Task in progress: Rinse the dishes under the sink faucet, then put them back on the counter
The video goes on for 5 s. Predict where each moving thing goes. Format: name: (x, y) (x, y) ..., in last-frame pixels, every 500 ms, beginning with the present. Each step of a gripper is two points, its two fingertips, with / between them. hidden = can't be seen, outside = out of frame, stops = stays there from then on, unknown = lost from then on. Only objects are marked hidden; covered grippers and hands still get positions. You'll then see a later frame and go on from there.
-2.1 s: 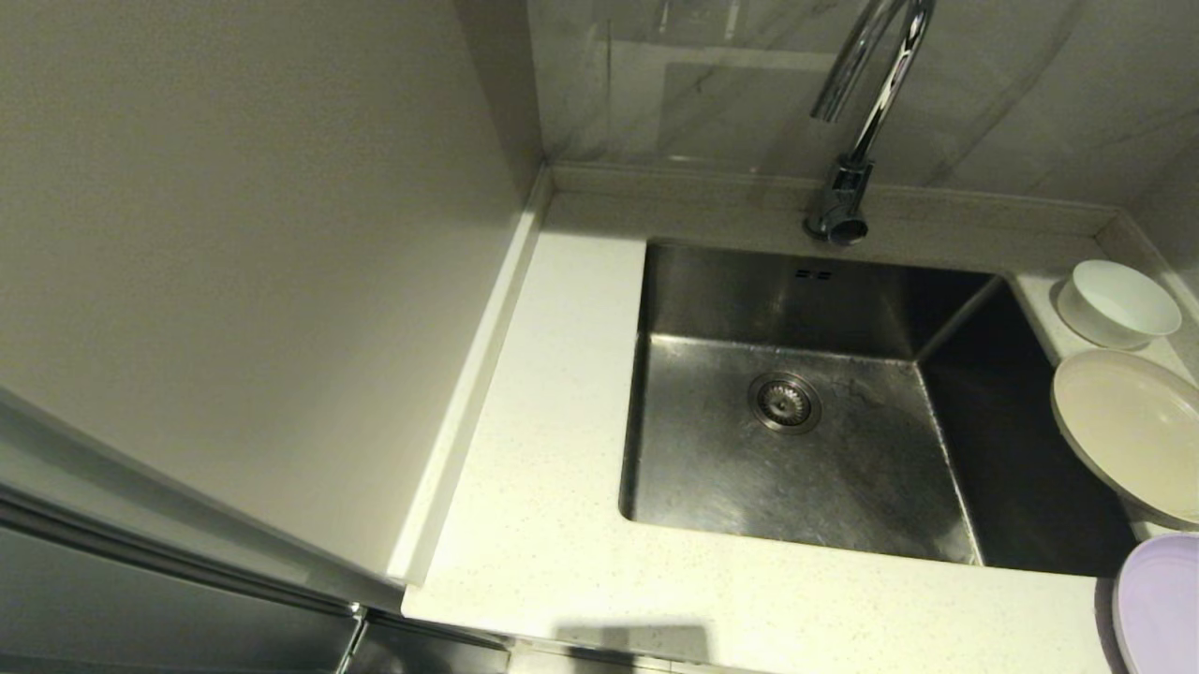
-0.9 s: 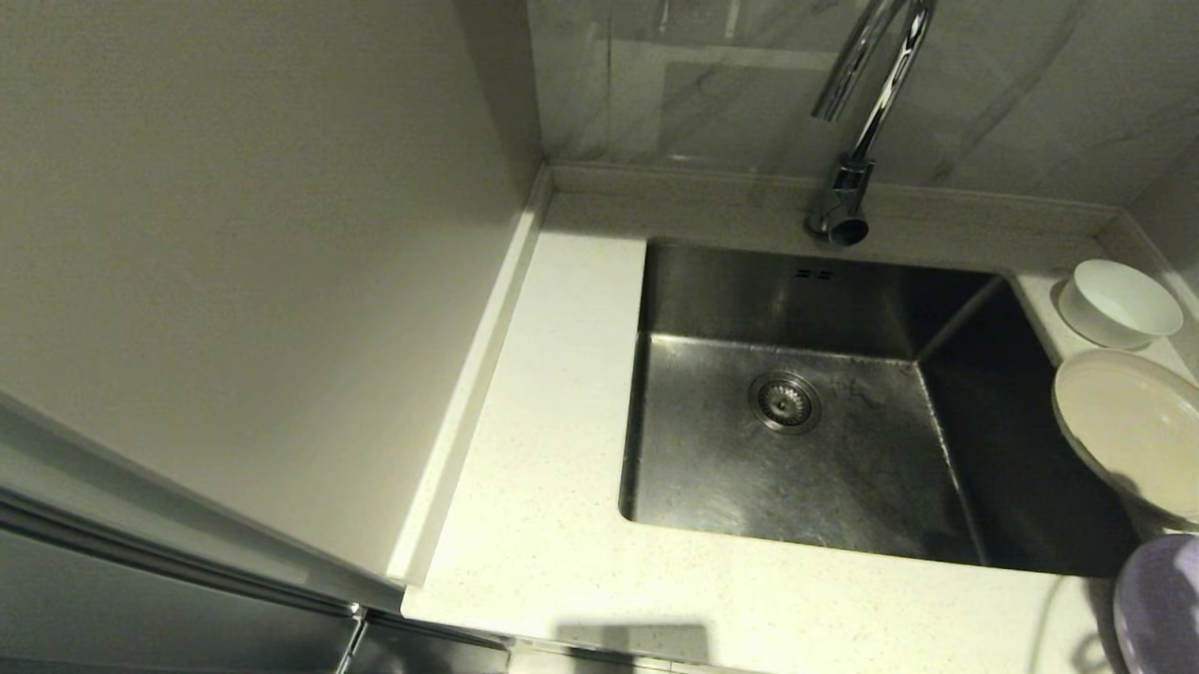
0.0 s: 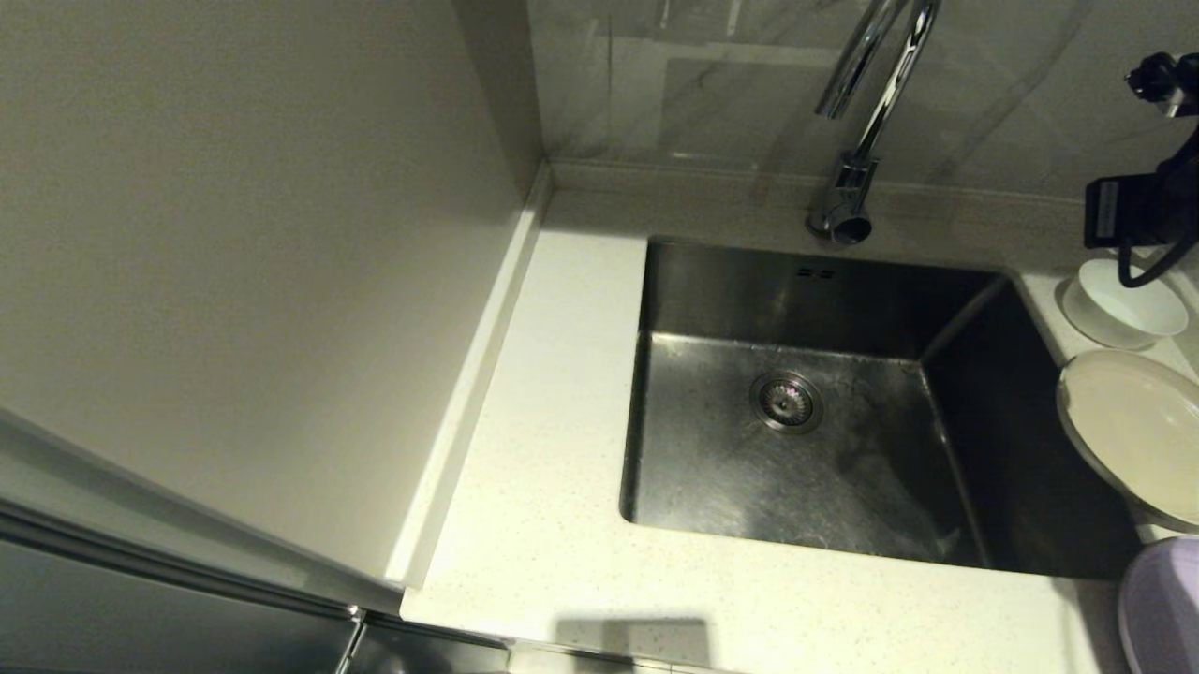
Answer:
small white bowl: (1118, 305) (1118, 305) (1118, 305) (1118, 305) (1118, 305) (1118, 305) (1117, 301) (1106, 269) (1150, 258) hidden hidden
robot's right gripper: (1112, 230)/(1142, 228) (1056, 247)/(1141, 254) (1048, 267)/(1141, 287) (1042, 257)/(1136, 274) (1059, 265)/(1159, 271) (1064, 282)/(1144, 288) (1091, 295)/(1093, 295) (1031, 243)/(1033, 243) (1060, 237)/(1063, 237) outside outside

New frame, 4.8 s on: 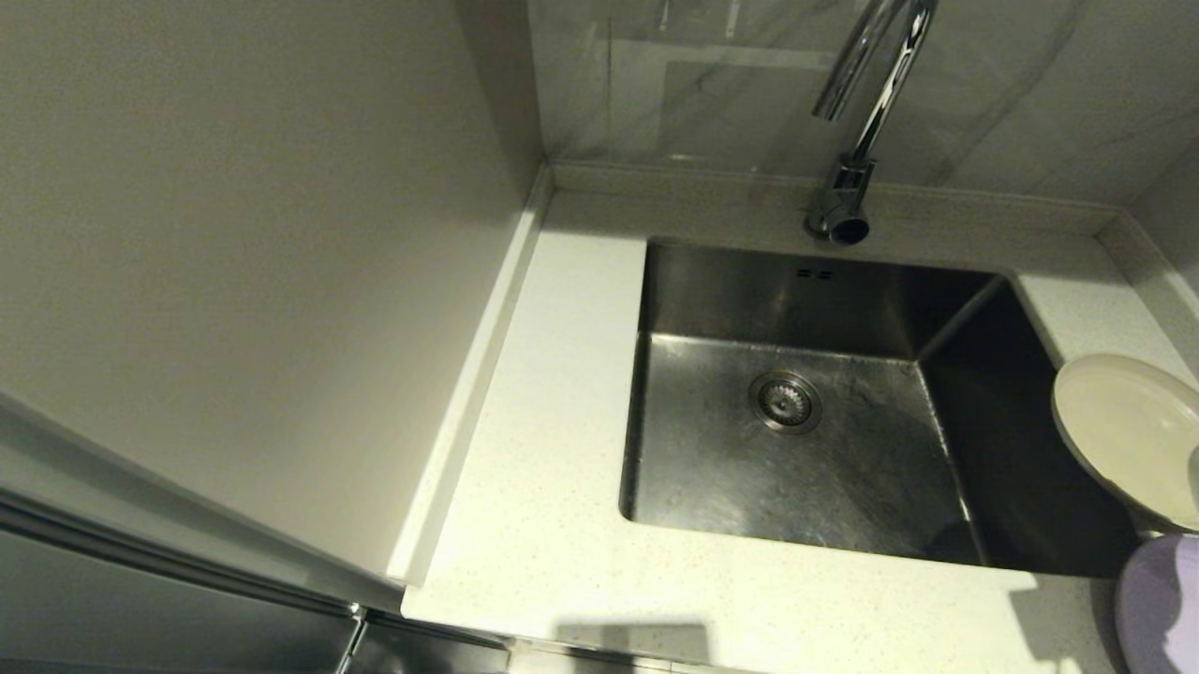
small white bowl: hidden hidden hidden hidden (1090, 420) (956, 394) (943, 384) (903, 375) (896, 393) (906, 381) (905, 384)
robot's right gripper: outside outside outside outside (1047, 439)/(1050, 437) (897, 408)/(898, 407) (889, 379)/(891, 378) (856, 359)/(857, 359) (852, 377)/(854, 377) (865, 366)/(867, 367) (869, 364)/(871, 364)

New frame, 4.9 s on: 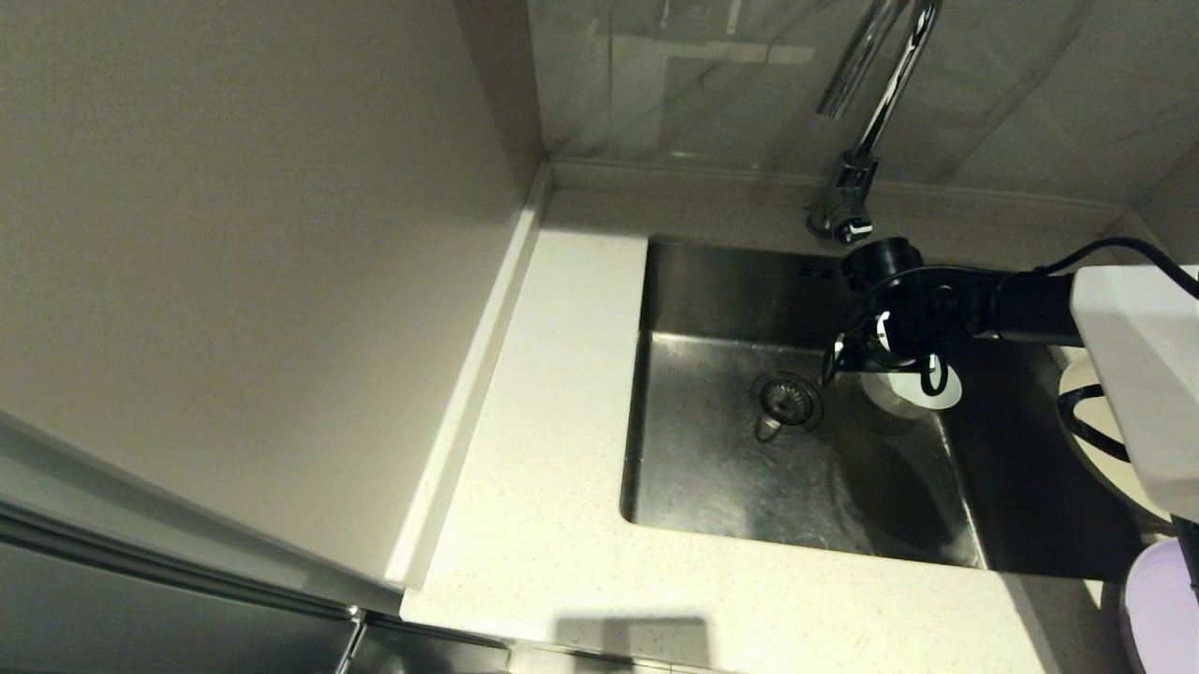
small white bowl: (911, 380) (870, 413) stops
robot's right gripper: (868, 364)/(870, 364) (851, 367)/(892, 367) (892, 324)/(969, 328) (1119, 389)/outside outside (1098, 445)/outside (1041, 419)/(1158, 412) (1042, 427)/(1153, 420) (1031, 434)/(1137, 424) (1032, 435)/(1122, 426) (1074, 429)/(1077, 429)

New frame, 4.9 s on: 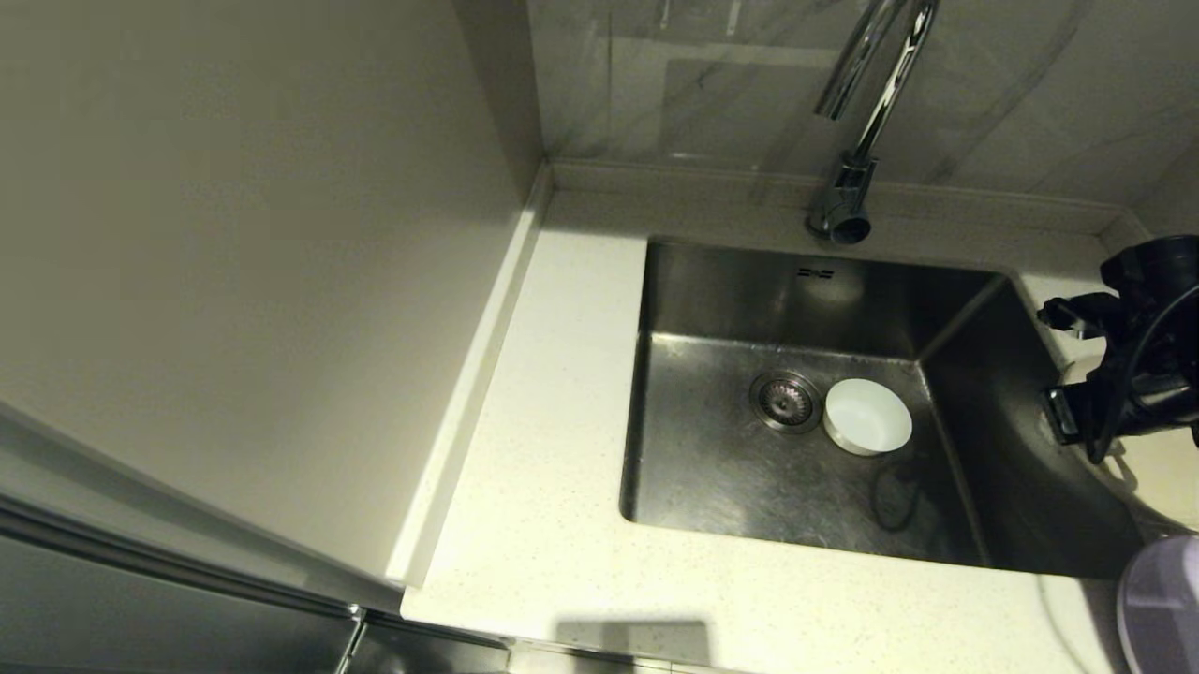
beige plate: (1147, 436) (1115, 392) (1041, 359) (929, 369) (850, 396) (799, 418) (748, 440) (730, 448) stops
robot's right gripper: (1052, 432)/(1097, 426) (1052, 412)/(1055, 412) (967, 369)/(970, 368) (858, 385)/(861, 384) (792, 422)/(794, 420) (736, 432)/(738, 431) (700, 435)/(715, 421) (681, 426)/(722, 390) (716, 386)/(775, 342) (887, 356)/(942, 327) (1089, 418)/(1092, 417)

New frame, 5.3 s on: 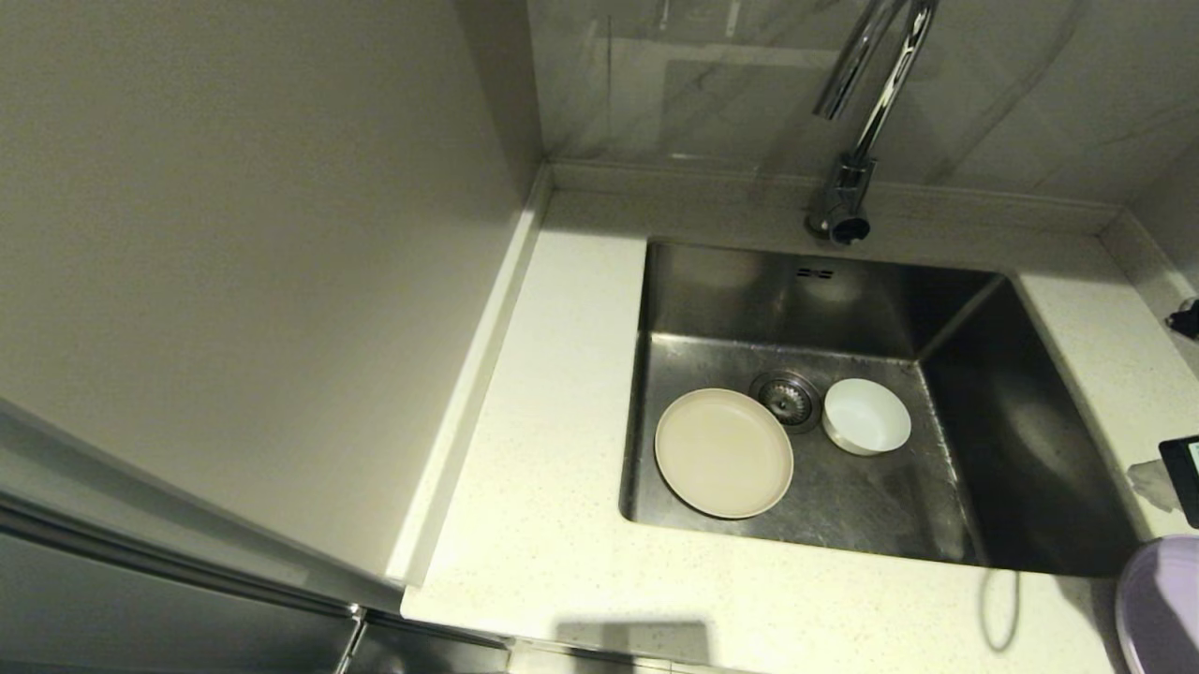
purple plate: (1192, 622) (1192, 622) (1192, 622) (1192, 622) (1192, 622) (1192, 622) (1192, 622) (1149, 572) (1101, 514) (1052, 457) (943, 409)
robot's right gripper: (1140, 477)/(1143, 476) (1191, 496)/(1194, 497) (1189, 535)/outside (1128, 548)/outside (1087, 526)/outside (1090, 534)/outside (1107, 537)/(1185, 560) (1142, 550)/(1145, 551) (1074, 518)/(1076, 519) (974, 446)/(976, 445) (862, 401)/(865, 400)

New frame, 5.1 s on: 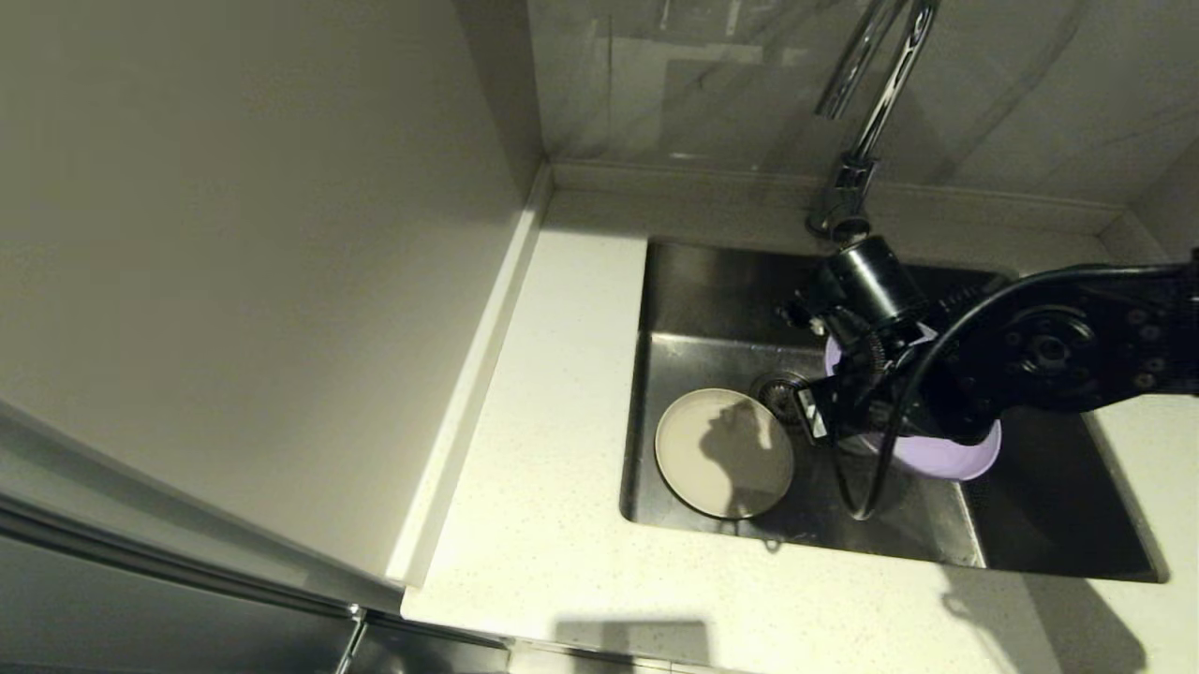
purple plate: (912, 397) (856, 394) (804, 417) (757, 442) (727, 451) stops
robot's right gripper: (840, 402)/(842, 401) (782, 402)/(784, 402) (761, 409)/(770, 405) (739, 394)/(787, 374) (835, 341)/(917, 316) (1078, 381)/outside (1078, 347)/(1185, 360) (1008, 247)/(1011, 248) (926, 157)/(927, 158) (908, 131)/(910, 132) (890, 130)/(892, 130)

